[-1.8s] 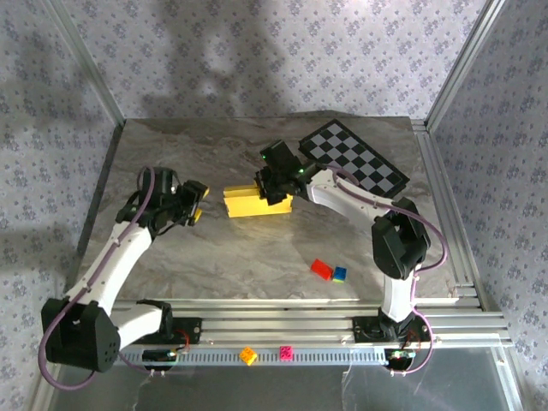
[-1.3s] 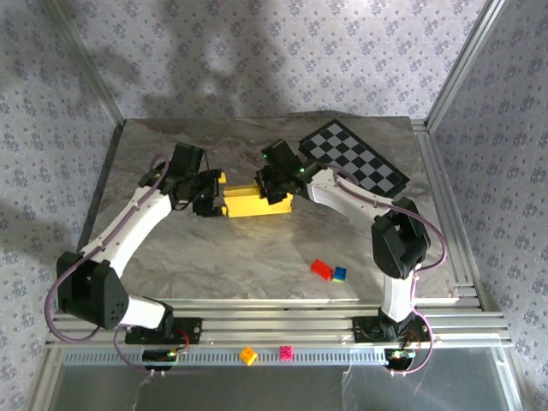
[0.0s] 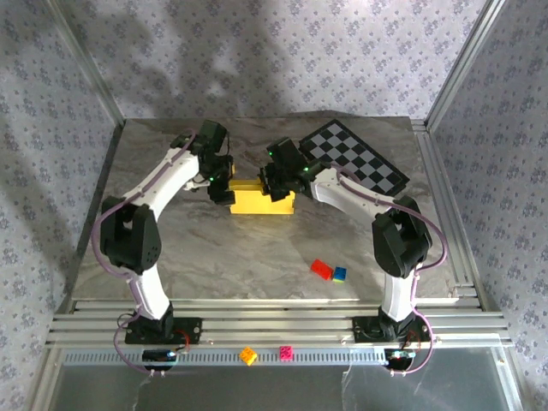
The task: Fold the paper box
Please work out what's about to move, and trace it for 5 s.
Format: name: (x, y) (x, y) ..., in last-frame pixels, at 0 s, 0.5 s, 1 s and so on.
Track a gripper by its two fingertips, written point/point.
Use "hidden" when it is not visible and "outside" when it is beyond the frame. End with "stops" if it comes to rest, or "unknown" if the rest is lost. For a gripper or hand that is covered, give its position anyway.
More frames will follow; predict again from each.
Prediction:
robot's left gripper: (233, 199)/(232, 176) (237, 202)/(237, 186) (237, 204)/(237, 192) stops
robot's right gripper: (261, 183)/(262, 187) (261, 183)/(262, 186) (261, 183)/(262, 187) (263, 177)/(267, 191) (307, 174)/(319, 180) (302, 196)/(312, 191) (298, 190)/(307, 185) (297, 184)/(301, 183) (297, 181)/(297, 181) stops

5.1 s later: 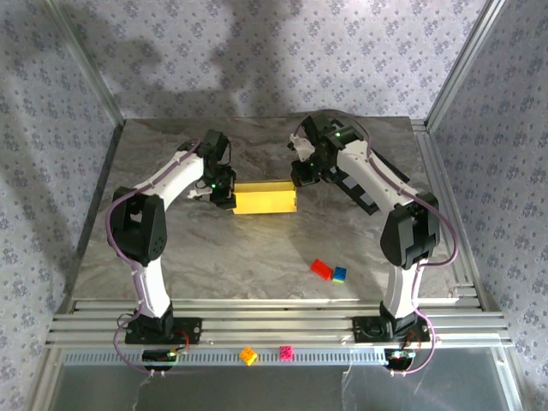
robot's right gripper: (295, 184)/(296, 183) (295, 187)/(295, 187) (294, 187)/(294, 187) (294, 188)/(294, 188) (293, 188)/(293, 188) (292, 187)/(292, 187) (292, 188)/(292, 188) (291, 187)/(291, 187) (291, 188)/(291, 188) (291, 190)/(291, 190) (290, 193)/(290, 193)

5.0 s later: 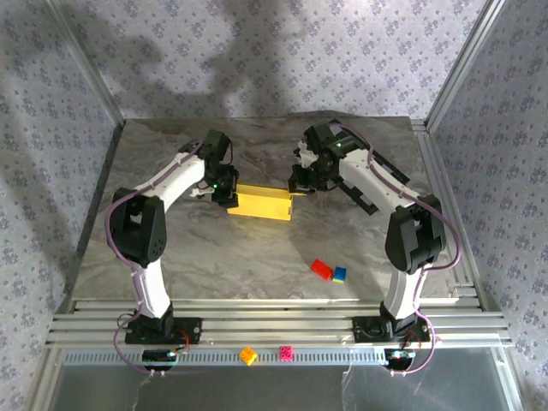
robot's right gripper: (290, 193)/(290, 193) (290, 196)/(291, 196) (289, 201)/(295, 201) (295, 184)/(305, 190) (293, 180)/(297, 188) (290, 185)/(294, 192) (291, 191)/(293, 194) (292, 193)/(295, 196) (301, 188)/(305, 192) (295, 195)/(299, 199) (292, 195)/(296, 197)

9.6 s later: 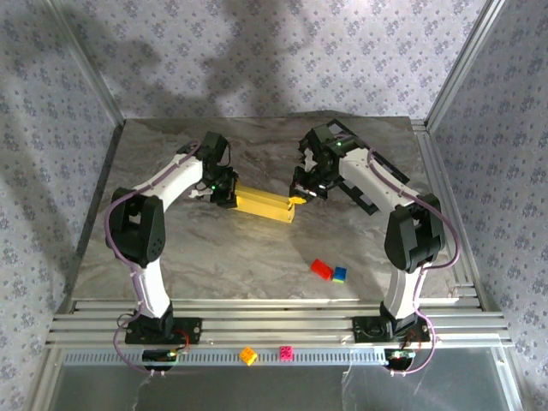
robot's right gripper: (291, 202)/(292, 202) (292, 193)/(304, 196) (281, 200)/(295, 194) (285, 204)/(294, 198) (292, 195)/(292, 195) (289, 199)/(289, 199) (288, 201)/(288, 201) (288, 197)/(288, 197) (287, 193)/(287, 193) (289, 199)/(289, 199) (291, 201)/(291, 201)

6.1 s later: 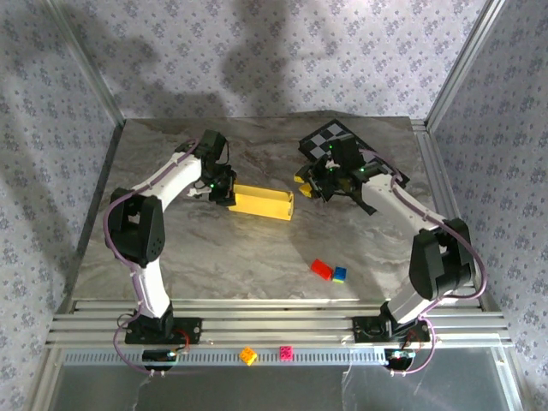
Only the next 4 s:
robot's right gripper: (296, 179)/(300, 188) (293, 187)/(296, 193) (294, 199)/(296, 203) (292, 183)/(297, 192) (289, 187)/(295, 197) (287, 189)/(293, 199) stops

